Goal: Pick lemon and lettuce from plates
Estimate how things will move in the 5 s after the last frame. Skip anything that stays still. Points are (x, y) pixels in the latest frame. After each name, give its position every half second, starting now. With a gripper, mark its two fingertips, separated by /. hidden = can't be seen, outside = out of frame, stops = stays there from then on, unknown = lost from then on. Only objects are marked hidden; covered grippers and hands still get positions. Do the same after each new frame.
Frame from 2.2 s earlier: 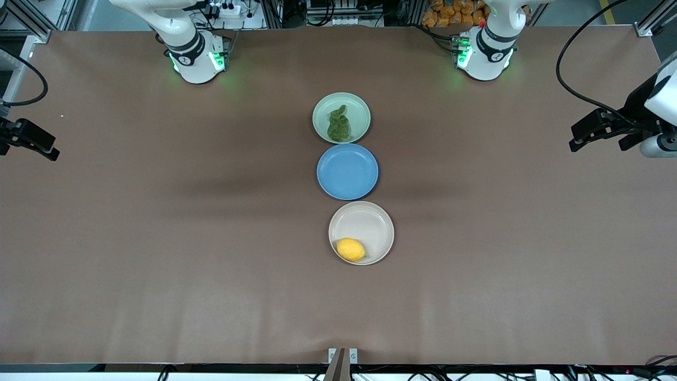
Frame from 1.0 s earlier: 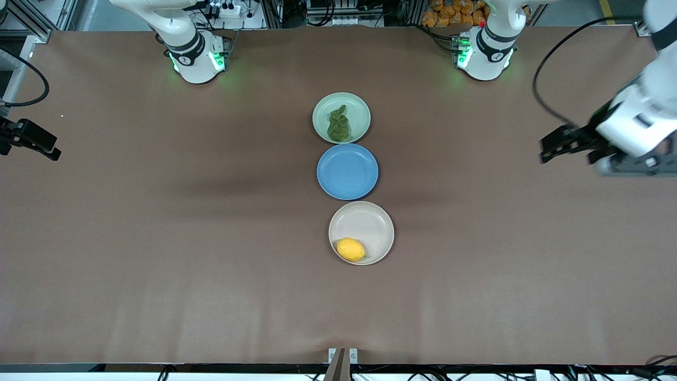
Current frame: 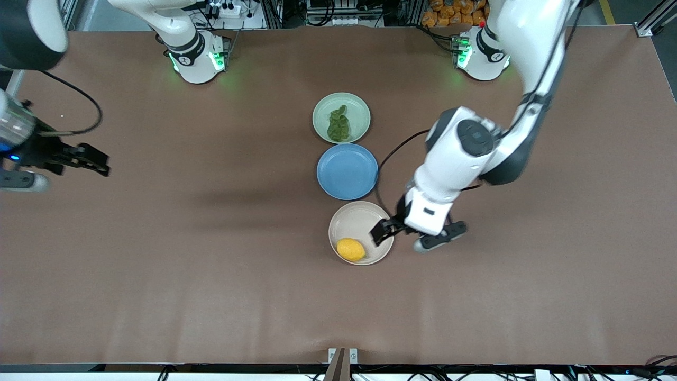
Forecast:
yellow lemon: (350, 250) (350, 250) (350, 250) (350, 250) (350, 250) (349, 251) (349, 251) (354, 252) (411, 245) (510, 230) (501, 229)
robot's left gripper: (374, 245)/(401, 233) (353, 250)/(374, 236) (345, 246)/(365, 230) (344, 249)/(364, 233) (342, 257)/(360, 241) (341, 258)/(358, 243) (343, 257)/(355, 247) (346, 258)/(359, 248) (385, 256)/(402, 246) (514, 232)/(537, 232) (493, 230)/(512, 231)
robot's right gripper: (65, 171)/(108, 173) (152, 180)/(187, 185) (217, 174)/(248, 180) (262, 162)/(291, 170) (294, 147)/(321, 154) (317, 132)/(342, 138) (326, 125)/(351, 130) (328, 124)/(353, 128) (331, 126)/(350, 130) (342, 134)/(343, 134) (342, 133)/(343, 133)

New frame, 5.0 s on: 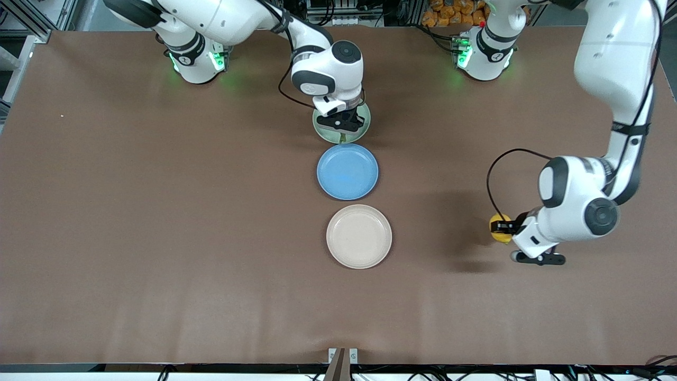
yellow lemon: (501, 229) (496, 229) (502, 230) (515, 230) stops
green lettuce leaf: (342, 125) (337, 119) hidden hidden (171, 160) (160, 167) (148, 176) (146, 181) (154, 184) (162, 187) (166, 190)
robot's left gripper: (494, 230)/(512, 231) (488, 230)/(506, 231) (485, 232)/(512, 234) (507, 240)/(538, 242) (533, 241)/(569, 242) (559, 226)/(599, 227) (583, 220)/(626, 222) (593, 205)/(640, 208) (592, 196)/(639, 199) (587, 190)/(633, 191) (585, 179)/(631, 181)
robot's right gripper: (342, 133)/(343, 133) (333, 124)/(334, 124) (297, 127)/(298, 127) (242, 150)/(243, 150) (181, 160)/(182, 160) (138, 161)/(140, 161) (135, 172)/(136, 172) (148, 185)/(149, 185) (157, 187)/(158, 187) (162, 188)/(163, 188) (154, 189)/(166, 190)

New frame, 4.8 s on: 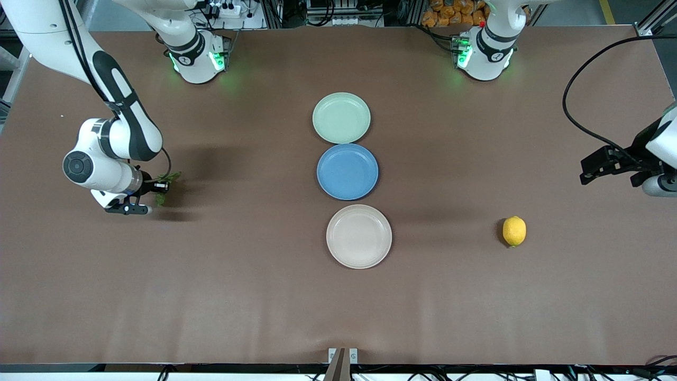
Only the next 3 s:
robot's left gripper: (584, 181)/(630, 183) (583, 178)/(629, 180) (582, 176)/(628, 177) (564, 175)/(609, 176) (573, 177)/(618, 176) (575, 176)/(620, 175) (580, 174)/(625, 173)
robot's right gripper: (160, 189)/(163, 189) (140, 188)/(163, 189) (121, 187)/(151, 188) (86, 189)/(122, 190) (46, 175)/(88, 177) (12, 155)/(59, 157) outside/(38, 137)

